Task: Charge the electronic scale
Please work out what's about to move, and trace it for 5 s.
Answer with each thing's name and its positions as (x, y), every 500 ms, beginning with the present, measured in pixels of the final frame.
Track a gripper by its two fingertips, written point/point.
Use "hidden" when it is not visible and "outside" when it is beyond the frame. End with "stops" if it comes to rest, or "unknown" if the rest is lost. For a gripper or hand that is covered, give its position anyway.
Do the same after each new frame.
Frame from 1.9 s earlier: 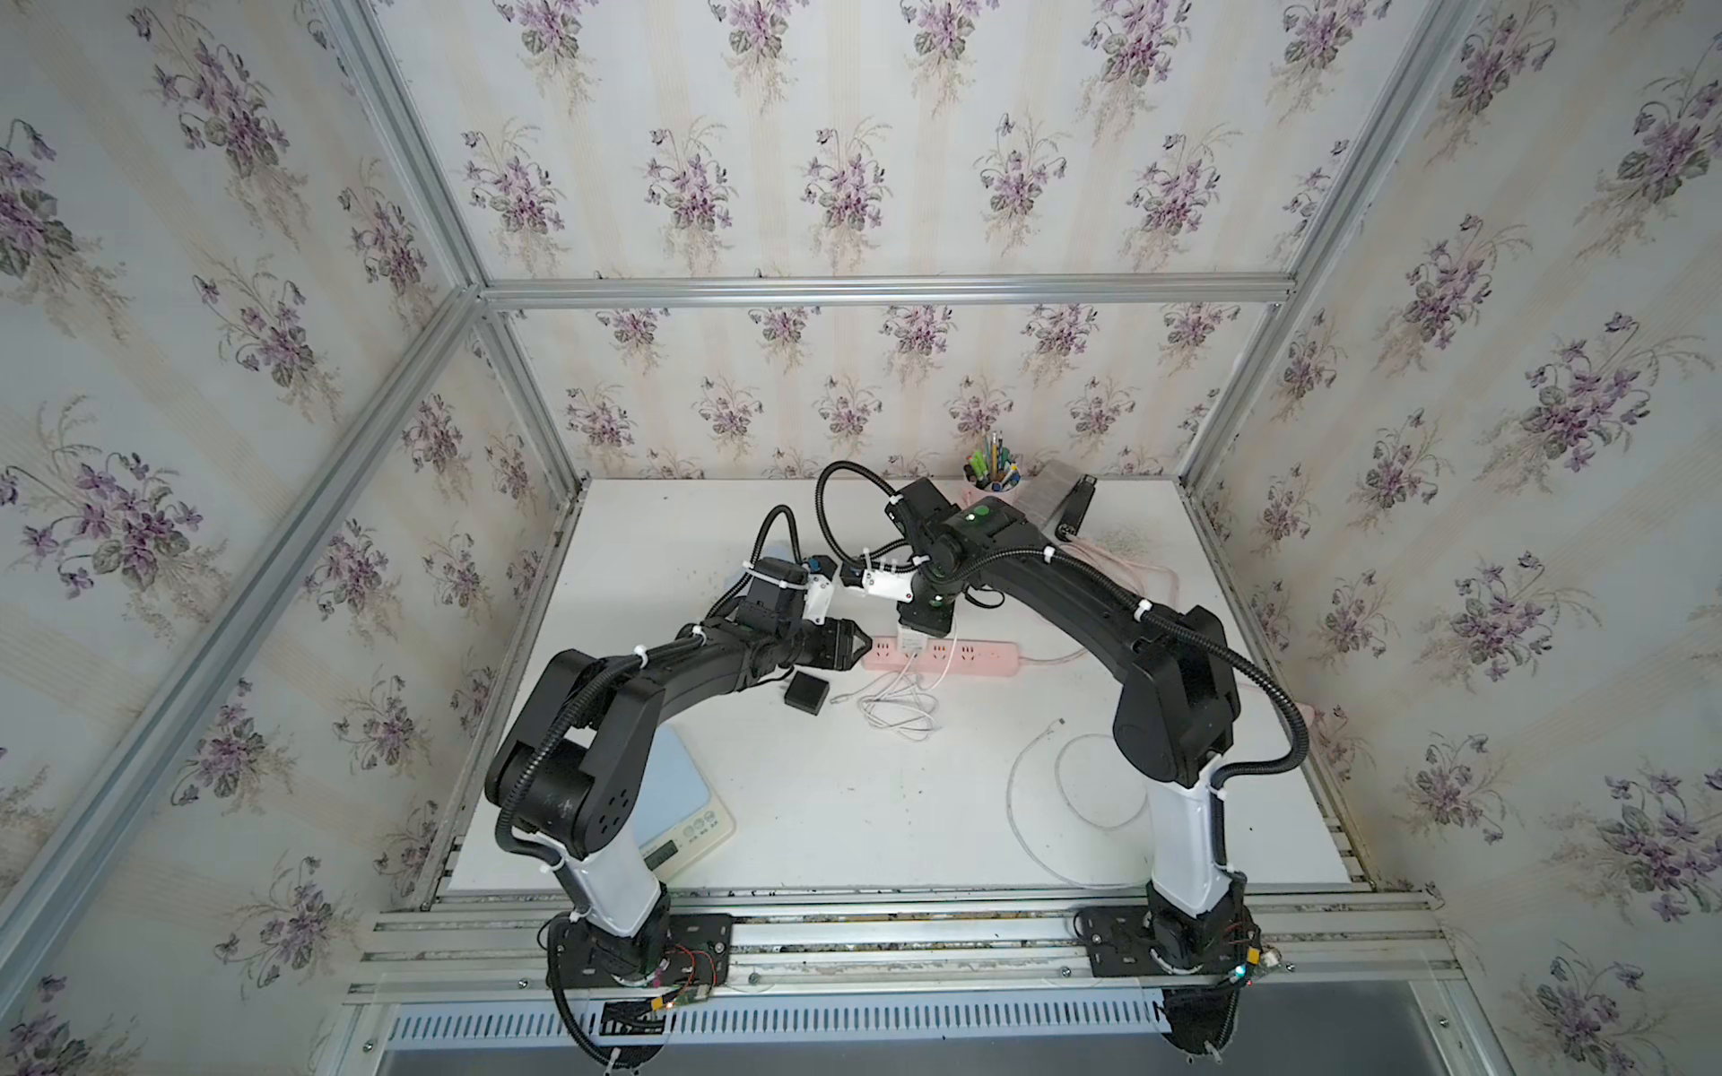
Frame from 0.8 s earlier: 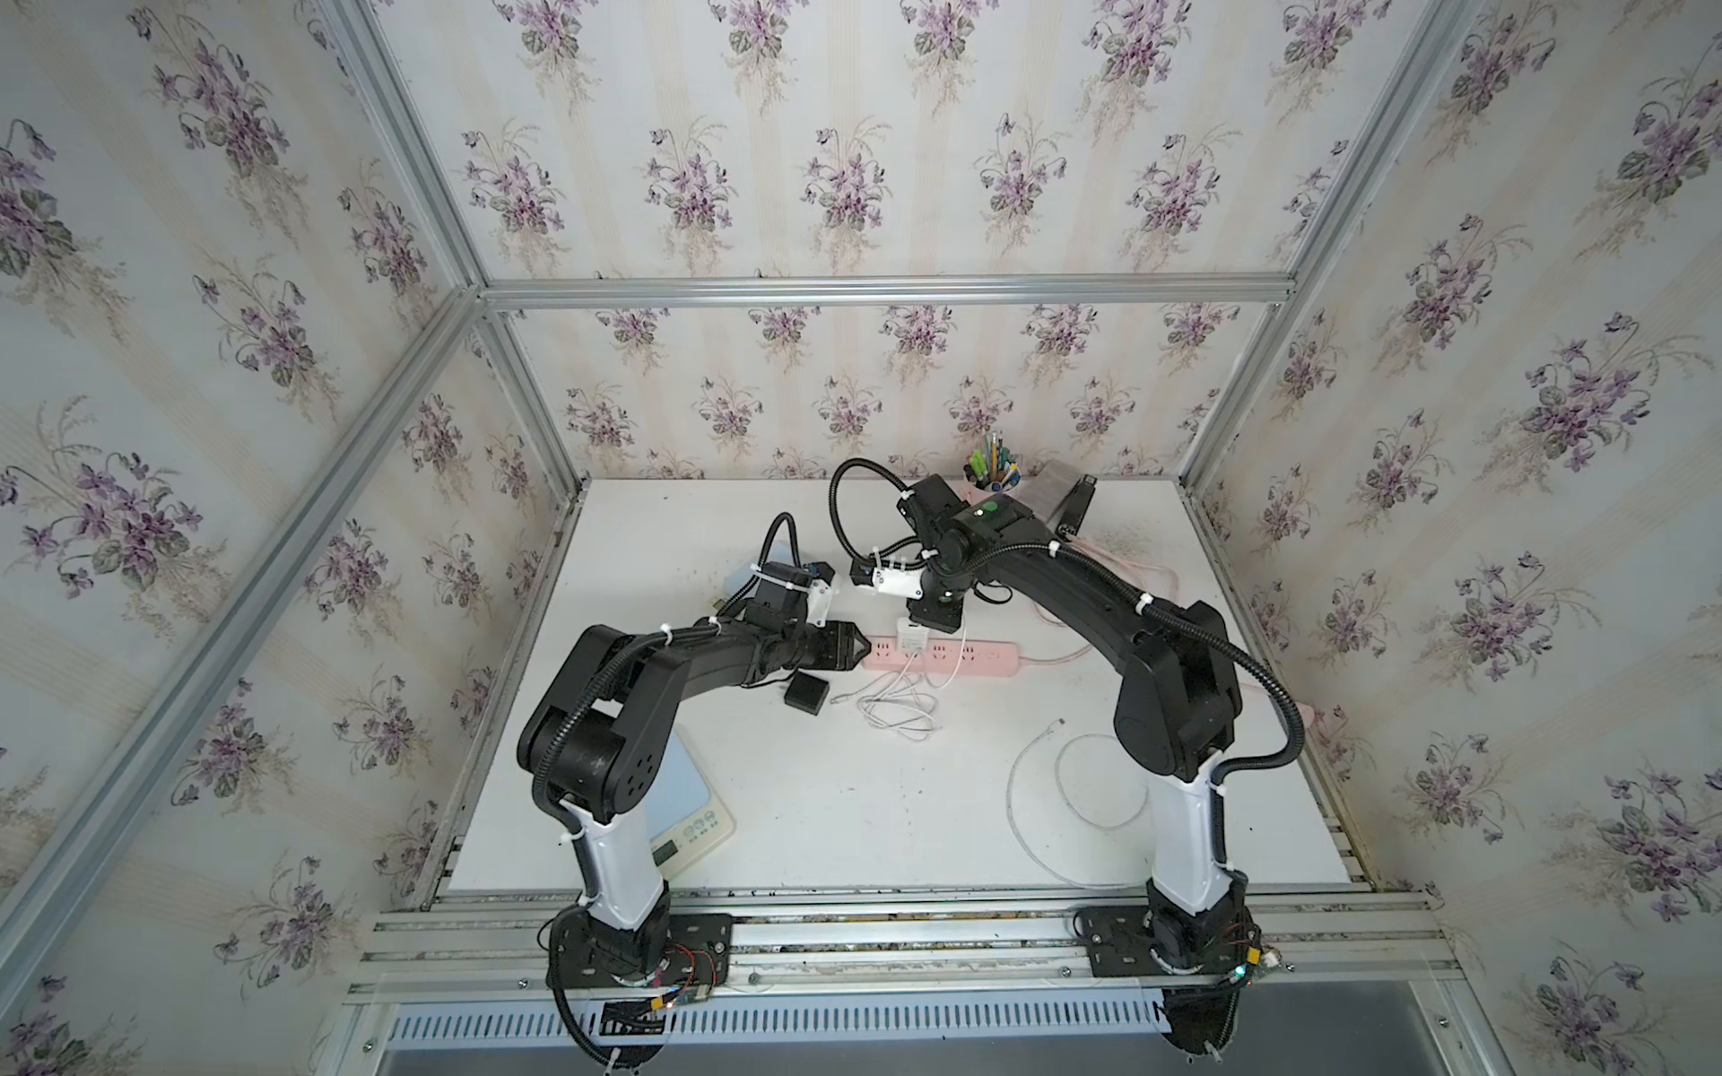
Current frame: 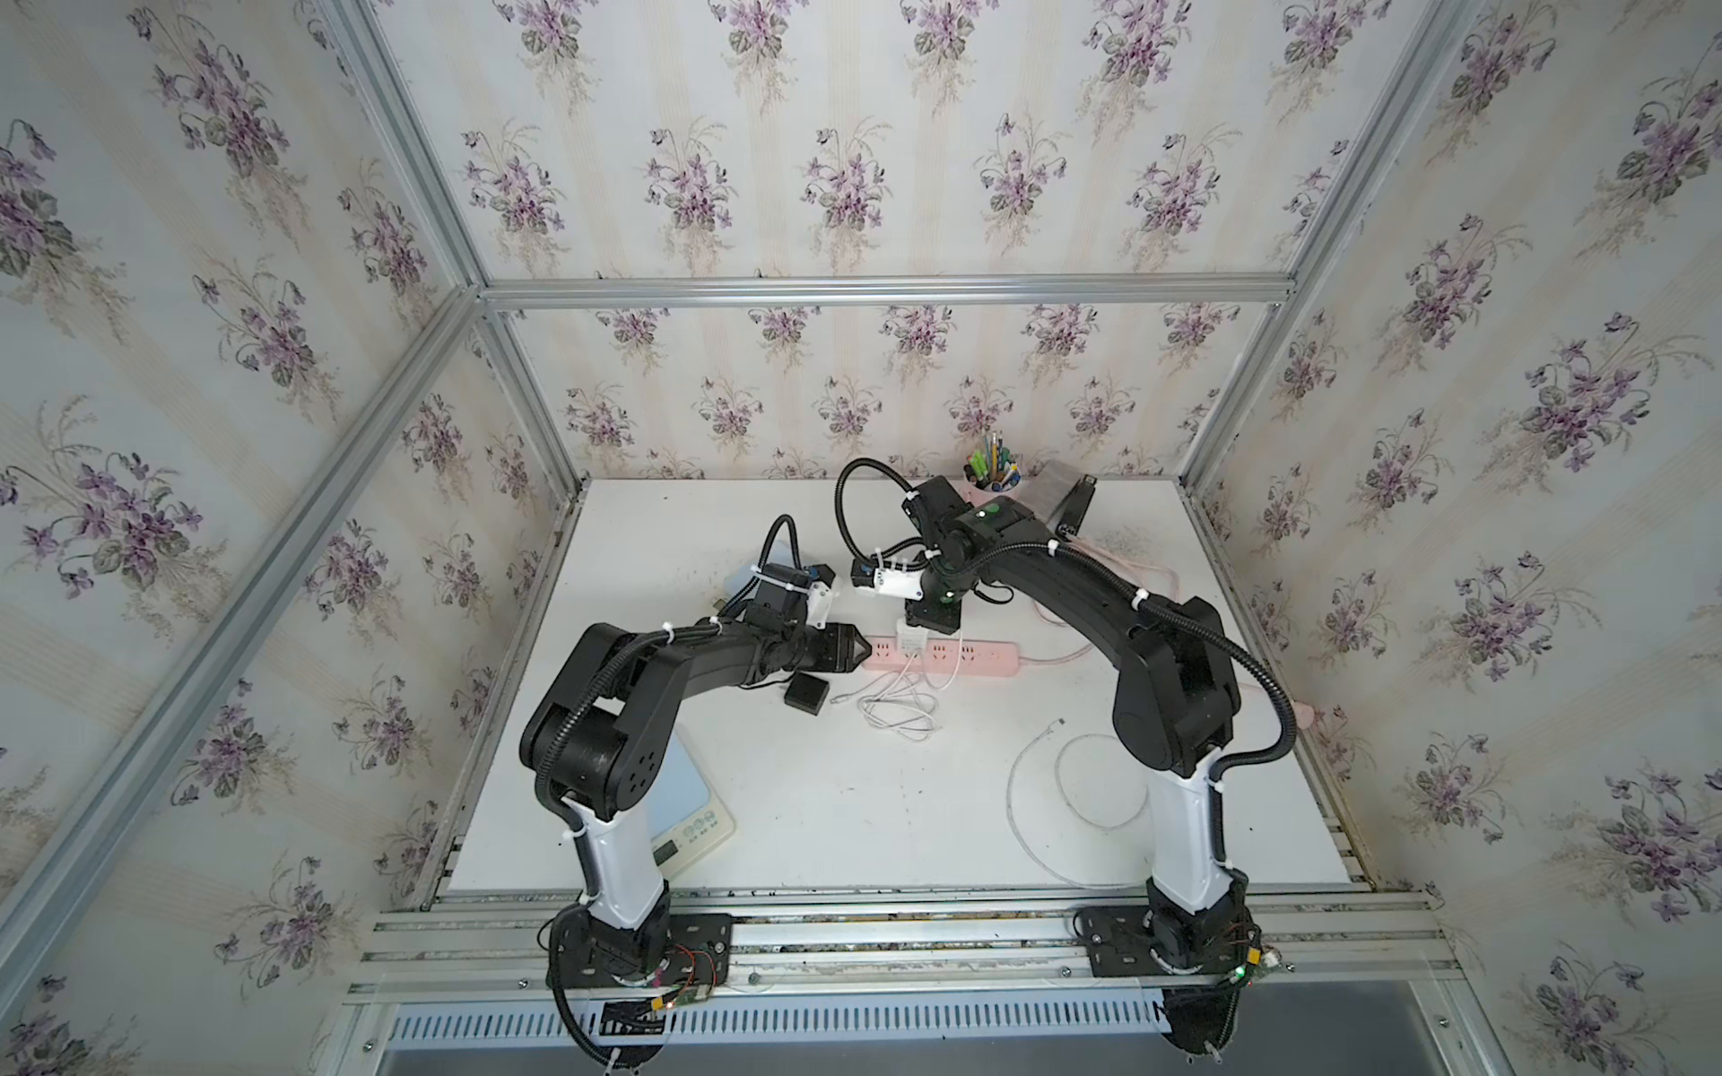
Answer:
bundled white cable: (893, 699) (893, 699) (893, 699) (893, 699) (895, 699) (899, 701) (895, 726) (889, 742) stops
robot's left gripper: (840, 650)/(869, 650) (836, 648)/(866, 649) (798, 619)/(832, 627) (838, 674)/(852, 693) (841, 689)/(850, 703) (847, 696)/(849, 699) (855, 736)/(857, 739) (860, 738)/(862, 740) (826, 697)/(850, 723) (820, 668)/(843, 678) (840, 658)/(855, 663)
robot's right gripper: (912, 629)/(912, 627) (912, 631)/(912, 628) (893, 585)/(905, 553) (894, 637)/(909, 621) (925, 640)/(943, 625) (945, 627)/(971, 606) (896, 703)/(909, 655) (879, 738)/(878, 687) (860, 710)/(860, 707) (861, 685)/(861, 683) (857, 701)/(858, 698)

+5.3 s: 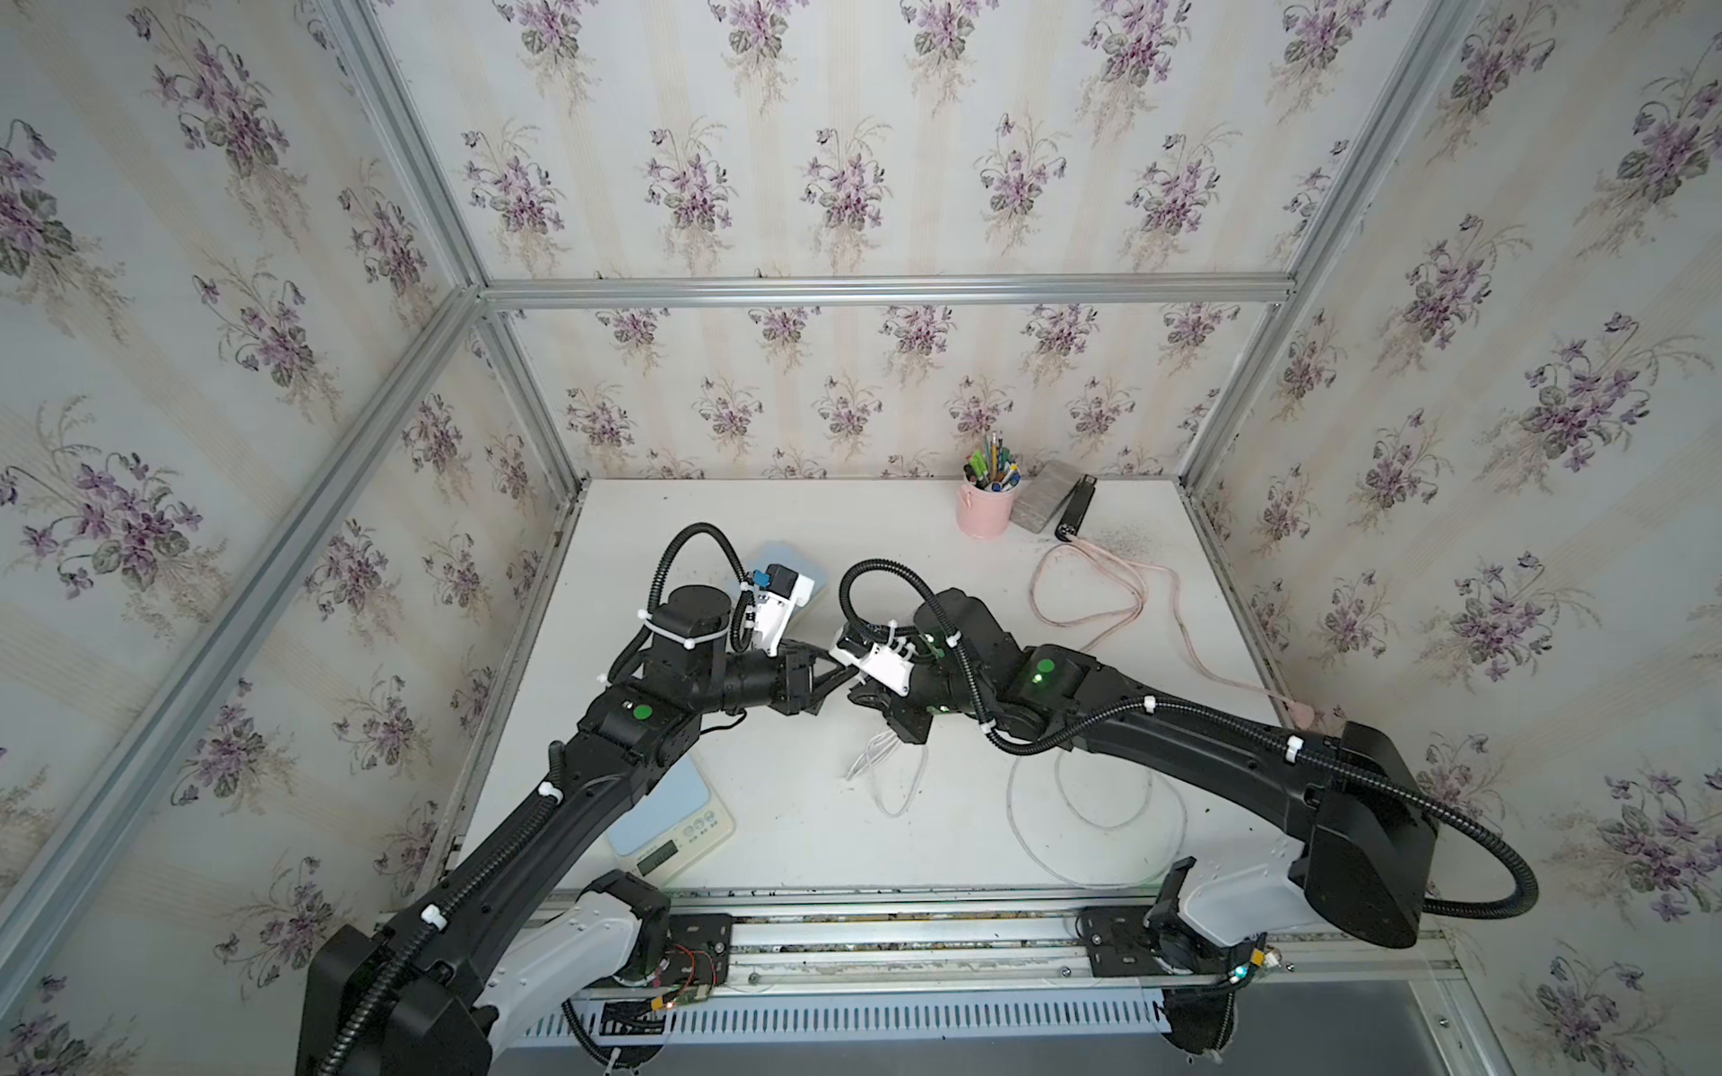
robot's left gripper: (849, 663)/(856, 666) (841, 665)/(843, 665) (843, 659)/(845, 659) (835, 652)/(842, 650) (734, 581)/(765, 567) (722, 590)/(753, 578) (735, 624)/(765, 613) (711, 610)/(744, 597) (717, 618)/(749, 606) stops
robot's right gripper: (852, 696)/(853, 694) (865, 702)/(876, 676) (851, 674)/(858, 656) (846, 662)/(848, 658) (805, 641)/(807, 638) (804, 655)/(806, 652) stops

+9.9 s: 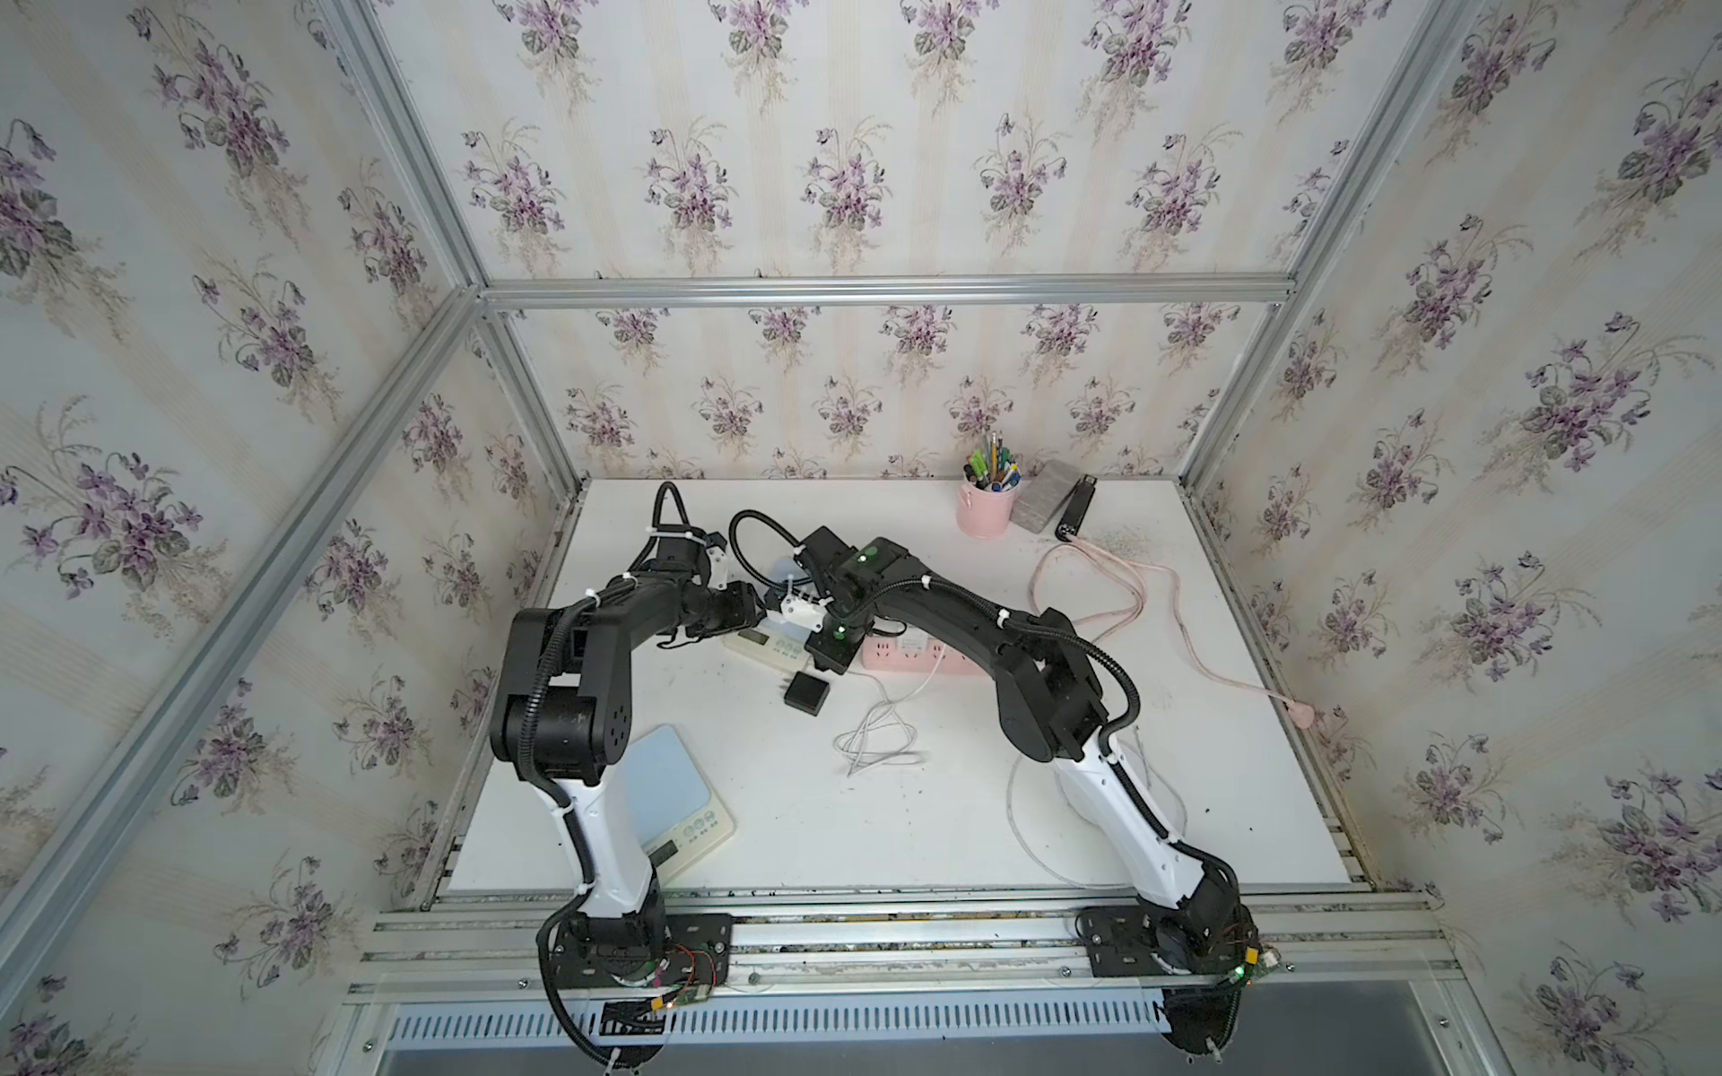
black charger: (805, 691) (805, 691) (805, 691) (805, 691) (805, 691) (805, 703) (823, 693) (857, 669) (894, 667) (900, 667) (930, 631)
robot's left gripper: (743, 632)/(770, 625) (741, 633)/(771, 625) (712, 635)/(750, 624) (762, 655)/(793, 683) (807, 665)/(807, 709) (820, 684)/(813, 724) (822, 689)/(821, 721) (866, 635)/(880, 670) (897, 632)/(912, 668) (895, 636)/(909, 672) (875, 581)/(917, 653)
robot's right gripper: (817, 663)/(818, 661) (815, 667)/(820, 660) (797, 625)/(811, 603) (839, 575)/(859, 556) (907, 593)/(931, 578) (943, 591)/(969, 579) (980, 574)/(1007, 572) (926, 621)/(949, 627) (883, 653)/(905, 655) (881, 658)/(888, 657) (937, 580)/(949, 576)

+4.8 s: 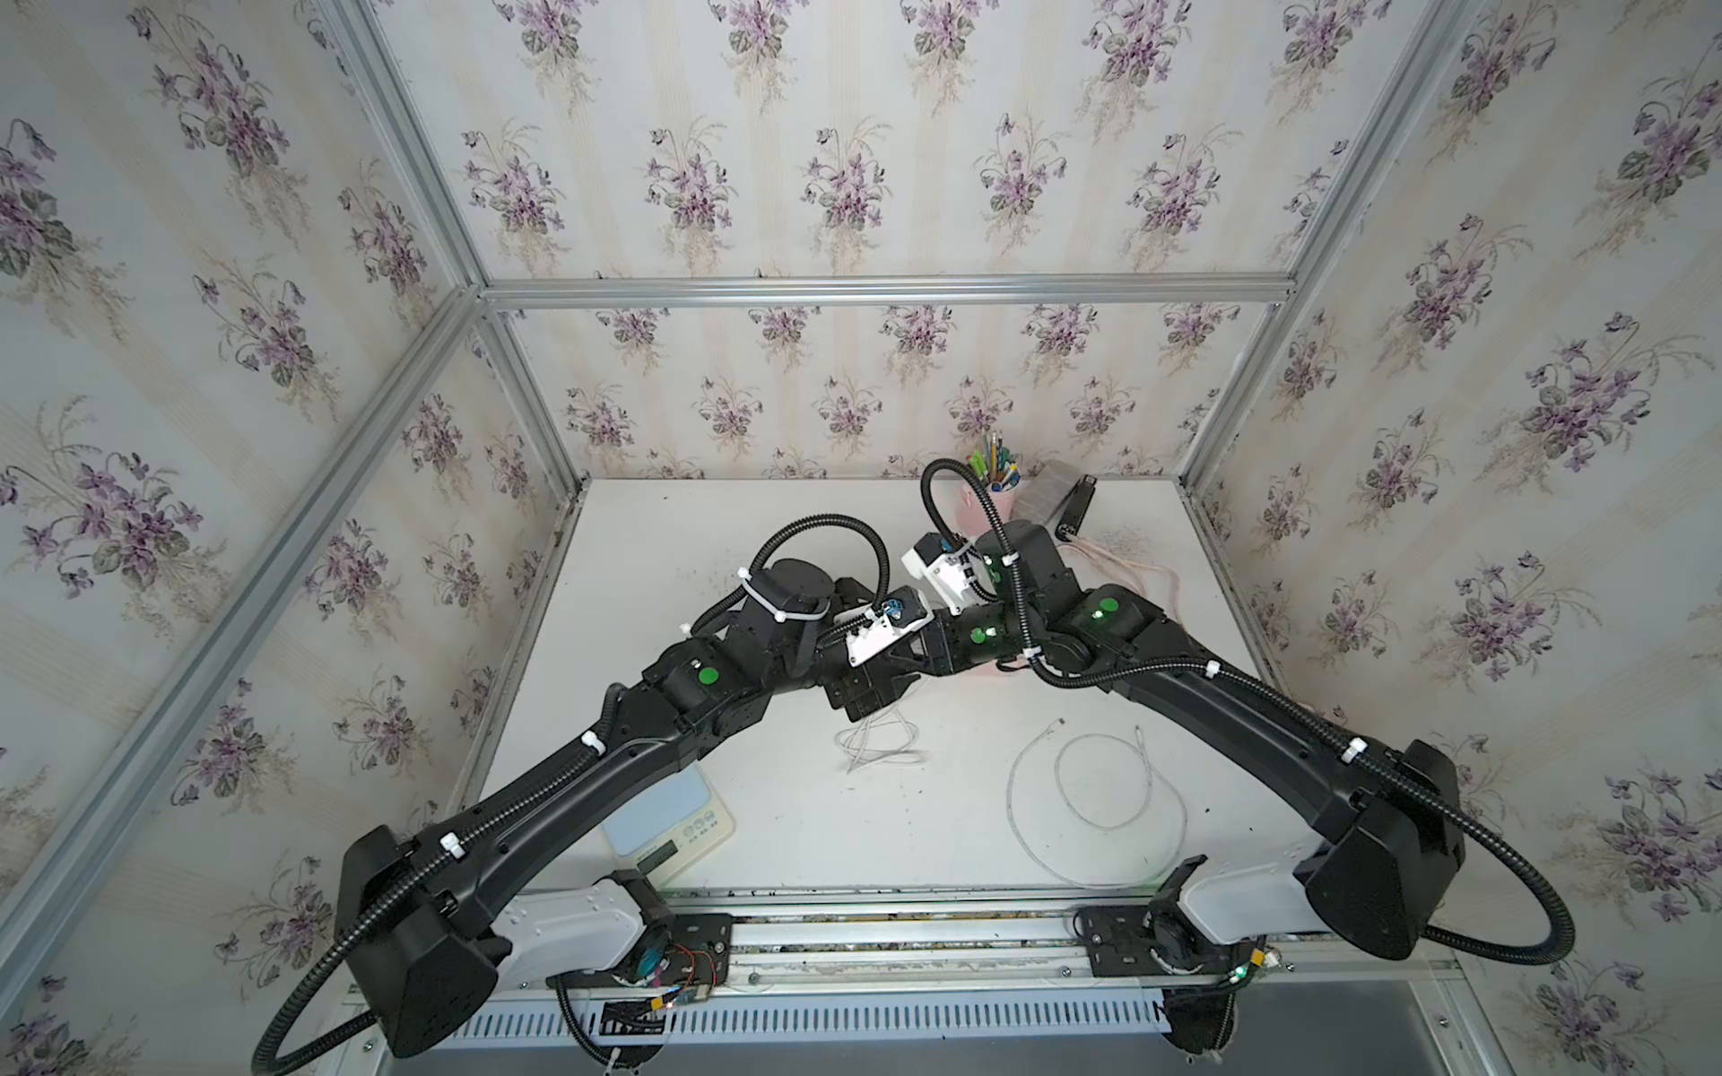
black charger: (899, 664) (977, 582) (998, 600) (981, 619) (972, 635) stops
robot's left gripper: (885, 605)/(916, 676) (857, 573)/(910, 627) (875, 597)/(921, 641) (865, 622)/(907, 651) (866, 629)/(908, 654) (866, 631)/(908, 654) (865, 633)/(907, 657) (861, 639)/(903, 663) (858, 646)/(901, 670) (857, 642)/(900, 667) (840, 618)/(887, 647)
robot's right gripper: (884, 652)/(895, 649) (991, 532)/(1006, 526) (996, 598)/(1005, 586) (970, 613)/(974, 600) (966, 639)/(969, 625) (969, 640)/(971, 626) (965, 645)/(967, 631) (968, 648)/(969, 634) (968, 651)/(969, 637) (964, 653)/(965, 639) (969, 607)/(987, 564)

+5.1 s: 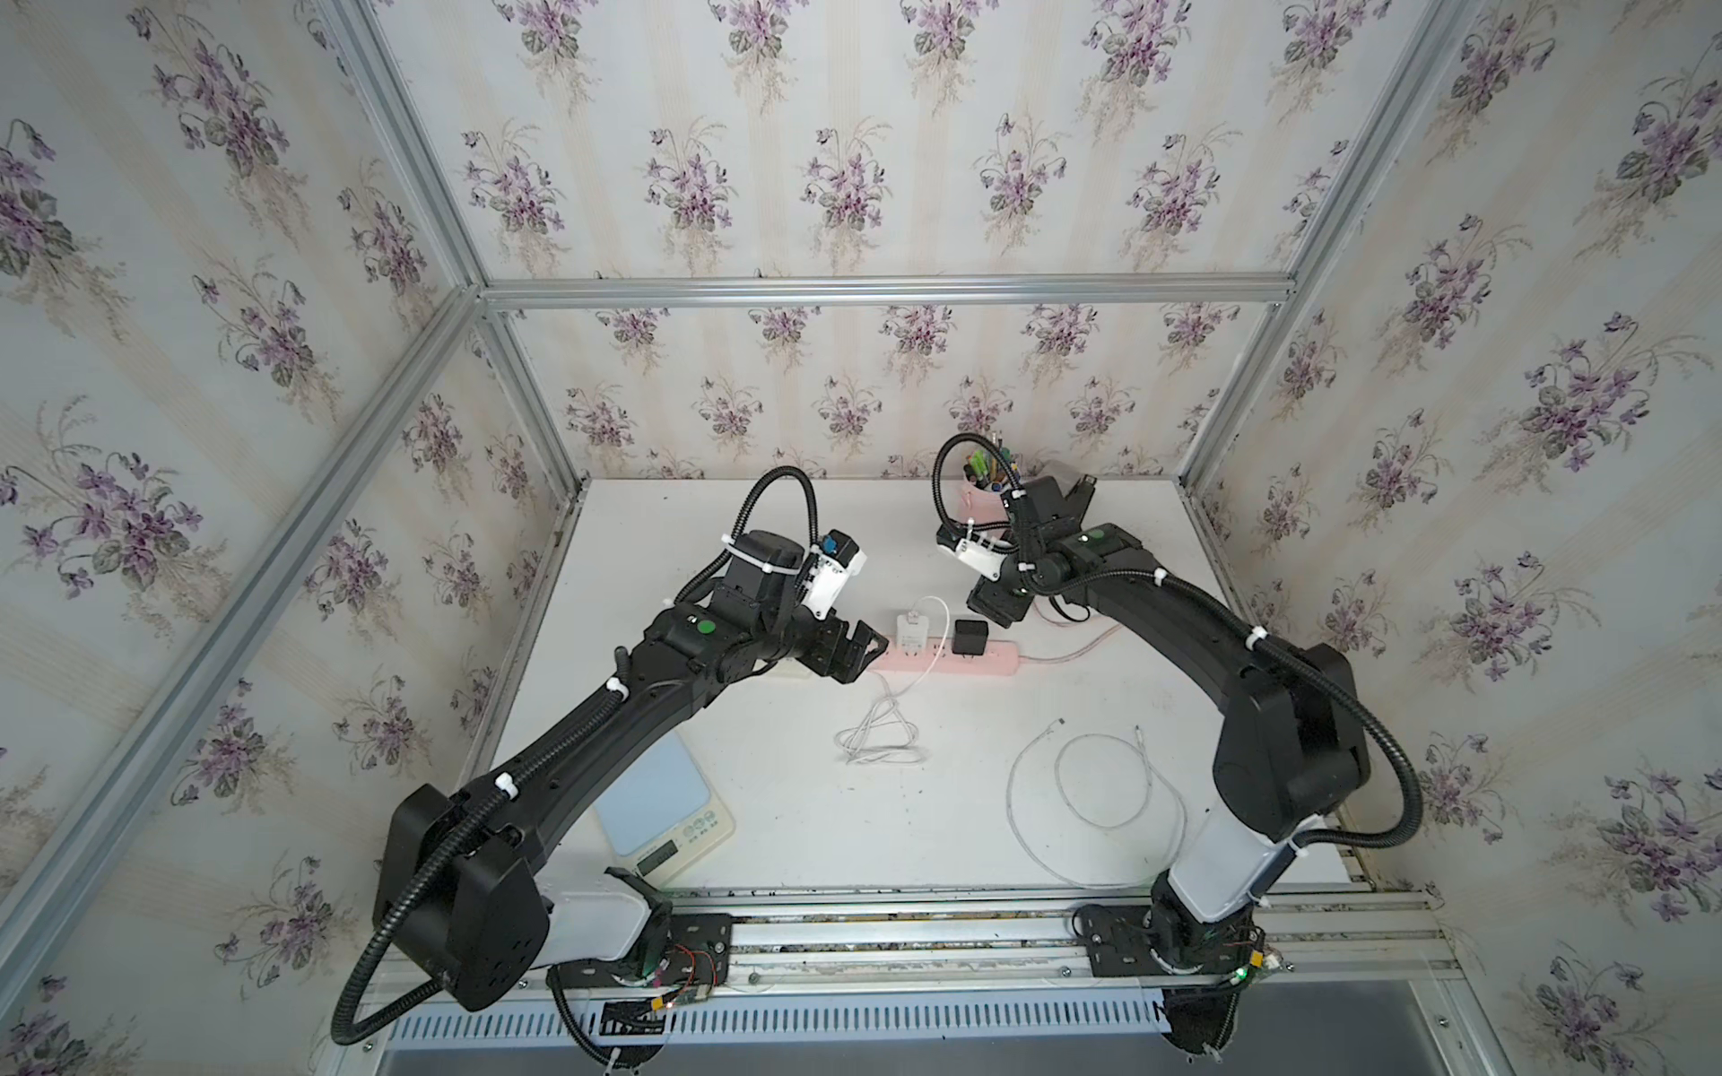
looped white cable: (1095, 802) (1095, 802) (1095, 802) (1093, 802) (1070, 784) (1065, 767) (1034, 758) (1028, 756) (1024, 752) (1019, 744) (1006, 740)
robot's left gripper: (836, 615)/(885, 644) (907, 619)/(953, 661) (992, 665)/(1034, 711) (922, 673)/(968, 715) (887, 682)/(934, 724) (863, 671)/(913, 710) (862, 668)/(912, 706) (860, 673)/(910, 710) (853, 666)/(903, 703) (907, 645)/(954, 685) (971, 647)/(1000, 672)
robot's right gripper: (972, 605)/(995, 563) (1020, 561)/(1072, 540) (1095, 679)/(1127, 696) (1021, 751)/(1058, 763) (997, 743)/(1001, 744) (991, 722)/(993, 722) (1010, 699)/(1053, 701) (1020, 682)/(1050, 682) (1025, 681)/(1028, 681) (1021, 624)/(1023, 624) (992, 613)/(993, 613)

